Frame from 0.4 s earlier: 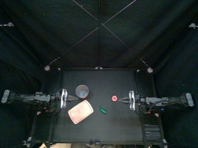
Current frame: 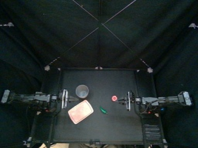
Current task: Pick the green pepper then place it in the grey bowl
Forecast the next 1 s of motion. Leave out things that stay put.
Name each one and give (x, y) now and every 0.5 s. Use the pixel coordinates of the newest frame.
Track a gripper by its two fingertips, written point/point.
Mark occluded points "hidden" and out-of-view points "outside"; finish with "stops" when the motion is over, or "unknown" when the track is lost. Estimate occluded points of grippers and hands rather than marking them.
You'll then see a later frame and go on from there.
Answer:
right gripper: (115, 99)/(115, 102) (110, 101)/(108, 108) (106, 105)/(102, 111)

